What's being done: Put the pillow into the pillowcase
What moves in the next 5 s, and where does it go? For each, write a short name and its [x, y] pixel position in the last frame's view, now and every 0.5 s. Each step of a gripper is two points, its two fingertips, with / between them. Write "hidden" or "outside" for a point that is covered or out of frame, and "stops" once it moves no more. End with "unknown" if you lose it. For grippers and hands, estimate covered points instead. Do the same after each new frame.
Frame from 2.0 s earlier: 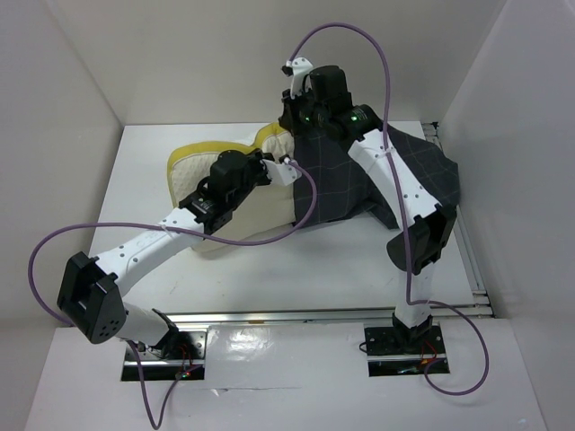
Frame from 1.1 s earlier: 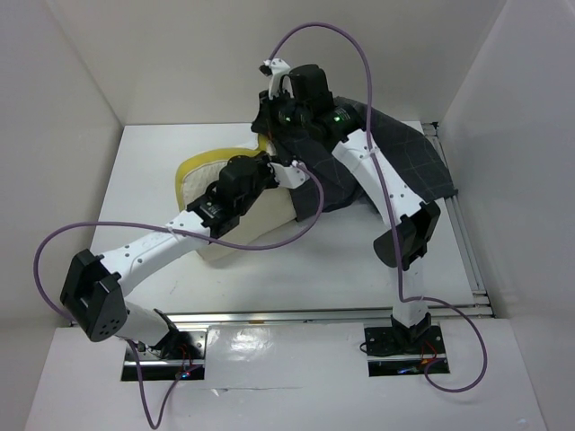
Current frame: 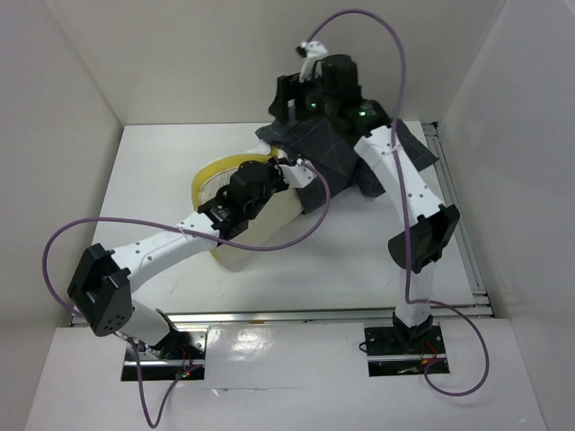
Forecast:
cream pillow with yellow band: [267, 192] [269, 182] [269, 182] [269, 182] [269, 182] [270, 177] [272, 156] stops
dark grey checked pillowcase: [341, 159] [334, 149] [330, 149] [330, 149] [330, 149] [330, 147] [346, 140] [350, 144] [351, 141] [350, 142] [350, 148]
robot's left gripper: [276, 160]/[276, 160] [231, 136]/[254, 152] [261, 193]/[276, 220] [249, 227]/[263, 252] [250, 220]/[265, 243] [263, 224]/[263, 224] [274, 150]/[274, 150] [273, 141]/[273, 141] [270, 154]/[270, 154] [265, 153]/[265, 153] [260, 143]/[260, 143]
robot's right gripper: [270, 109]/[293, 102] [321, 99]/[347, 91] [324, 152]/[346, 143] [323, 154]/[345, 144] [323, 157]/[345, 147] [328, 169]/[348, 160] [334, 161]/[346, 156] [328, 143]/[347, 138] [335, 133]/[335, 133] [279, 147]/[279, 147] [269, 154]/[269, 154]

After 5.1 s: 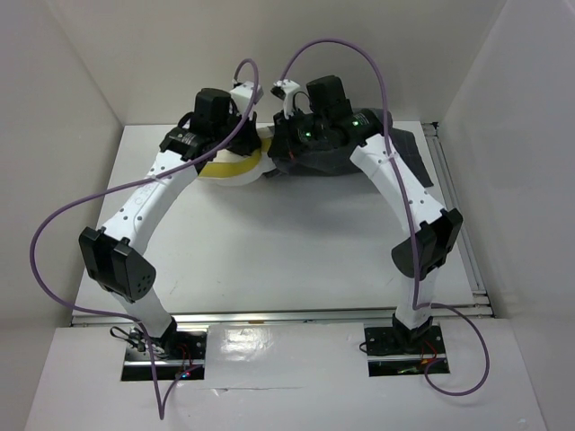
cream pillow with yellow band: [274, 154] [283, 186] [287, 205] [287, 205] [287, 204] [289, 203] [294, 198] [297, 195] stops
dark grey checked pillowcase: [350, 149] [345, 173] [338, 189] [338, 189] [338, 189] [341, 189] [351, 187] [356, 189] stops
robot's left gripper: [260, 143]/[260, 143] [265, 217]/[265, 217] [249, 192]/[266, 216] [212, 175]/[233, 179] [225, 189]/[226, 189] [229, 177]/[229, 177] [245, 160]/[245, 160] [254, 158]/[254, 158] [260, 155]/[260, 155] [263, 157]/[263, 157] [264, 157]/[264, 157]
robot's right gripper: [268, 154]/[268, 154] [278, 136]/[300, 121] [295, 125]/[318, 114] [290, 141]/[310, 129] [288, 146]/[308, 134] [280, 133]/[300, 122] [271, 141]/[290, 129] [281, 160]/[300, 151] [286, 129]/[304, 122] [295, 140]/[300, 138] [287, 124]/[287, 124]

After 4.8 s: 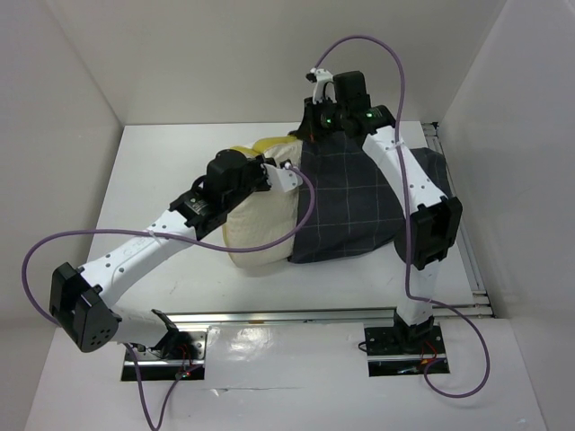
cream pillow with yellow band: [302, 196] [299, 193] [301, 190] [311, 201] [299, 192] [276, 188] [275, 189] [275, 189] [275, 189] [278, 189] [294, 178]
dark grey checked pillowcase: [363, 193] [353, 184] [350, 180] [355, 191] [340, 185] [315, 174] [311, 173] [311, 173] [311, 173] [312, 173] [328, 167]
robot's left gripper: [264, 158]/[264, 158] [262, 152]/[262, 152] [269, 151]/[269, 151] [275, 167]/[275, 167] [249, 149]/[249, 149] [203, 164]/[229, 175] [221, 195]/[230, 225] [206, 205]/[207, 234] [222, 206]/[218, 234] [229, 214]/[221, 240] [247, 214]/[247, 214]
robot's right gripper: [296, 134]/[296, 134] [248, 140]/[248, 140] [240, 129]/[240, 129] [247, 128]/[267, 116] [299, 98]/[323, 88] [299, 138]/[319, 126] [298, 149]/[316, 135] [298, 157]/[316, 143] [299, 160]/[316, 146] stops

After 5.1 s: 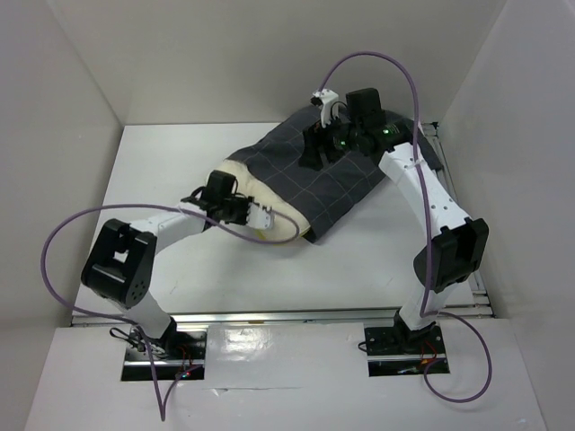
cream pillow with yellow band: [296, 176] [321, 158] [322, 157] [322, 157] [323, 158] [320, 157] [320, 168] [322, 172] [323, 171] [323, 169] [319, 164]
dark grey checked pillowcase: [331, 166] [355, 153] [356, 153] [356, 153] [357, 154] [356, 157] [366, 174] [370, 178] [370, 174] [371, 171] [368, 168]
robot's left gripper: [249, 209]/[249, 210] [251, 155]/[251, 155] [255, 155]/[255, 155] [257, 155]/[258, 155] [259, 156]/[259, 156] [254, 148]/[254, 148] [253, 139]/[253, 139] [251, 158]/[252, 158] [252, 159]/[252, 160] [249, 158]/[249, 159] [249, 152]/[249, 153]
robot's right gripper: [299, 163]/[315, 151] [310, 183]/[323, 174] [317, 180]/[317, 180] [309, 167]/[313, 165] [317, 175]/[323, 172] [305, 160]/[305, 160] [287, 169]/[287, 169] [301, 171]/[301, 171] [309, 171]/[309, 171] [310, 170]/[310, 170] [289, 159]/[289, 159]

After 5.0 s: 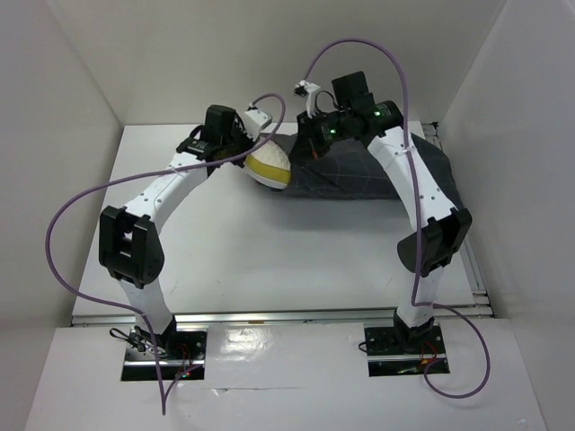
cream pillow with yellow band: [319, 164] [304, 159] [317, 168] [325, 177] [310, 179] [277, 162] [298, 168] [302, 165] [314, 171] [316, 174] [317, 177]
dark grey checked pillowcase: [368, 168] [356, 169] [362, 177] [368, 191] [358, 190] [322, 151] [329, 146] [322, 146] [324, 150] stops
robot's left gripper: [249, 152]/[249, 153] [252, 143]/[253, 144] [269, 164]/[269, 164] [283, 165]/[283, 165] [251, 176]/[252, 176] [239, 176]/[239, 176] [270, 192]/[284, 198] [242, 179]/[265, 192] [226, 193]/[247, 203] [235, 199]/[250, 207] [238, 186]/[255, 196]
robot's right gripper: [289, 159]/[289, 159] [267, 154]/[267, 154] [267, 152]/[267, 152] [262, 153]/[262, 153] [268, 149]/[268, 149] [274, 142]/[274, 142] [301, 155]/[301, 155] [344, 164]/[344, 164] [366, 168]/[366, 168] [365, 180]/[365, 180] [365, 195]/[365, 195]

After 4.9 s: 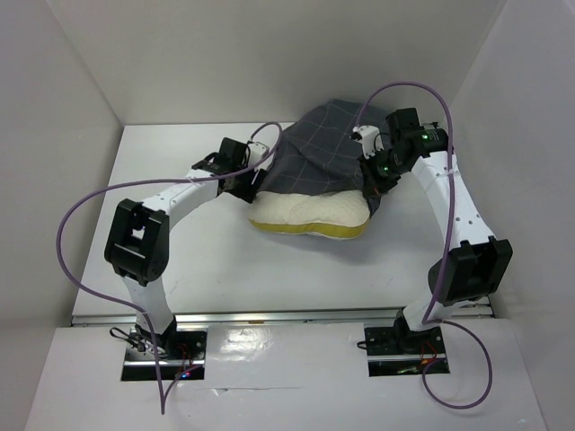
cream pillow with yellow band: [317, 177] [318, 179] [315, 179] [305, 136] [315, 140] [302, 108] [316, 144] [315, 96] [323, 194] [275, 74] [322, 135]
dark grey checked pillowcase: [325, 153] [326, 154] [324, 154] [304, 138] [314, 172] [300, 146] [315, 147] [315, 109] [322, 208] [286, 76] [324, 127]
robot's left gripper: [238, 187]/[255, 197] [242, 193]/[256, 202] [252, 191]/[252, 191] [225, 112]/[225, 112] [207, 63]/[207, 63] [221, 44]/[221, 44] [237, 122]/[237, 122] outside [243, 123]/[243, 123] outside [215, 30]/[215, 30]
robot's right gripper: [365, 195]/[365, 195] [366, 200]/[366, 200] [366, 203]/[366, 203] [388, 116]/[388, 116] [425, 55]/[425, 55] [416, 63]/[416, 63] [389, 105]/[389, 105] [446, 9]/[446, 9] [384, 99]/[384, 99] [458, 9]/[458, 9] [419, 39]/[419, 39]

